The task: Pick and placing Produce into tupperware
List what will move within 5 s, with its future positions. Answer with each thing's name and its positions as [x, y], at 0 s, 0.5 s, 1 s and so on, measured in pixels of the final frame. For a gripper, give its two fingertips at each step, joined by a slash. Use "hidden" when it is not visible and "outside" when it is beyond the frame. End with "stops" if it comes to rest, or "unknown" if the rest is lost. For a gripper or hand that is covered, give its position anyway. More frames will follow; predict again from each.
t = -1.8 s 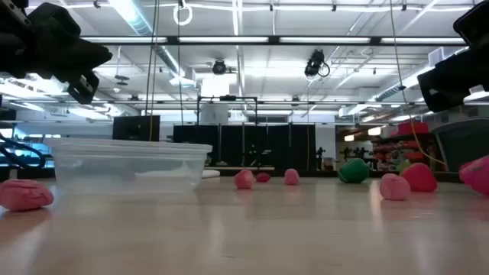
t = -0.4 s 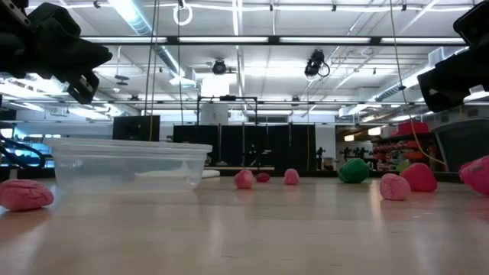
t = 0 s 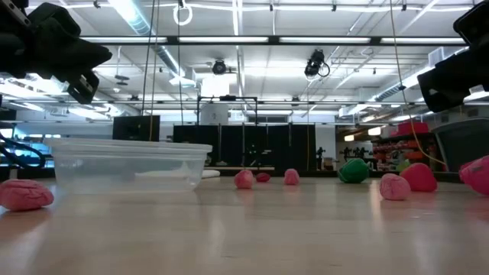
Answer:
robot's left gripper: [107, 55]/[105, 53] [108, 56]/[105, 52] [108, 54]/[105, 51] [108, 53]/[106, 51] [108, 53]/[105, 50] [109, 53]/[105, 49] [113, 44]/[112, 41] [112, 58]/[111, 56] stops
robot's right gripper: [438, 67]/[419, 79] [438, 67]/[419, 78] [438, 67]/[419, 79] [438, 67]/[419, 79] [438, 67]/[419, 79] [437, 69]/[418, 79] [435, 63]/[418, 77] [426, 9]/[409, 25] [415, 9]/[401, 23] stops

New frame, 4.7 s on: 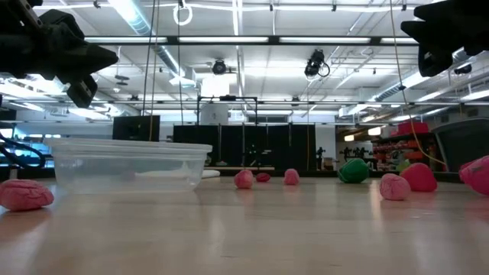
robot's left gripper: [114, 60]/[112, 57] [114, 60]/[113, 57] [114, 60]/[113, 57] [114, 60]/[112, 57] [114, 60]/[112, 57] [114, 60]/[113, 57] [118, 58]/[117, 55] [118, 20]/[116, 17] [105, 21]/[97, 9] [91, 55]/[82, 45] [103, 107]/[97, 106]
robot's right gripper: [415, 11]/[401, 25] [415, 10]/[401, 25] [415, 10]/[401, 25] [415, 11]/[401, 25] [415, 10]/[401, 25] [415, 11]/[401, 25] outside outside outside outside [275, 45]/[279, 48]

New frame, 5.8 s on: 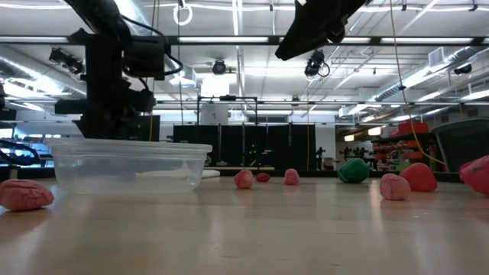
dark red clay cherry: hidden hidden hidden hidden hidden [159, 69] [131, 122] [126, 142] [121, 163] [118, 179] [118, 179]
robot's left gripper: [112, 157]/[103, 159] [111, 179]/[101, 183] [116, 178]/[107, 181] [115, 179]/[115, 179] [119, 150]/[119, 150] [144, 89]/[144, 89] [114, 139]/[113, 139] [120, 148]/[114, 146] [162, 49]/[155, 38] outside outside
robot's right gripper: [276, 57]/[280, 59] [276, 58]/[281, 60] [276, 58]/[281, 60] [276, 58]/[281, 60] [277, 58]/[282, 61] [279, 61]/[284, 64] [285, 67]/[291, 70] [286, 68]/[291, 71] [277, 79]/[282, 81] [255, 130]/[259, 131] [234, 159]/[240, 157]

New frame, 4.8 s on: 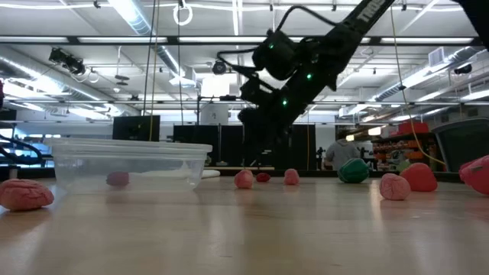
small red clay chili: [262, 177] [262, 177] [262, 177] [262, 177] [241, 136] [190, 87] [154, 119] [147, 152] [141, 178] stops
robot's right gripper: [238, 158]/[243, 156] [240, 167]/[246, 166] [244, 172]/[249, 170] [243, 180]/[248, 178] [221, 154]/[221, 154] [167, 52]/[167, 52] [116, 113]/[116, 113] [129, 150]/[131, 150] [136, 105]/[148, 112] [243, 107]/[245, 109] [284, 172]/[289, 168]

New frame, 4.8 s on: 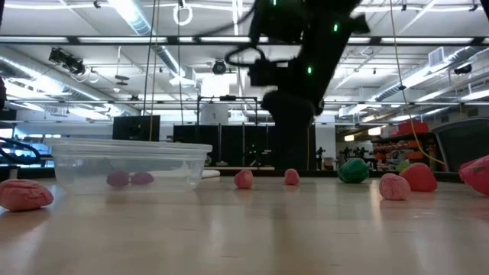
pink clay fruit: [291, 177] [291, 177] [291, 177] [258, 163] [216, 145] [175, 128] [172, 144] [170, 160] [167, 176] stops
round pink clay fruit: [244, 180] [244, 180] [244, 180] [244, 180] [244, 180] [244, 180] [230, 179] [217, 178] [204, 178] stops
robot's right gripper: [274, 159]/[280, 154] [285, 175]/[290, 172] [286, 187]/[292, 184] [265, 163]/[269, 163] [175, 46]/[180, 52] [161, 126]/[169, 129] [172, 90]/[185, 99] [242, 145]/[247, 144] [245, 186]/[249, 177] [212, 160]/[218, 155] [200, 166]/[205, 160]

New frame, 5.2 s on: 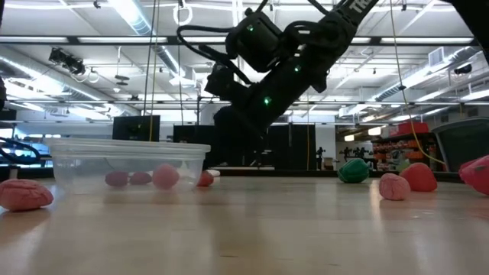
round pink clay fruit: [204, 178] [204, 178] [204, 178] [222, 157] [163, 130] [112, 179] stops
green clay pepper: [353, 171] [353, 171] [353, 171] [353, 171] [353, 171] [353, 171] [353, 171] [353, 171] [353, 171] [353, 171] [366, 172]
robot's right gripper: [197, 168]/[203, 163] [193, 181]/[200, 176] [192, 186]/[199, 182] [214, 160]/[218, 158] [157, 101]/[162, 105] [129, 137]/[143, 139] [225, 102]/[228, 105] [320, 85]/[310, 83] [365, 153]/[348, 142] [360, 160]/[344, 153] [359, 169]/[344, 162]

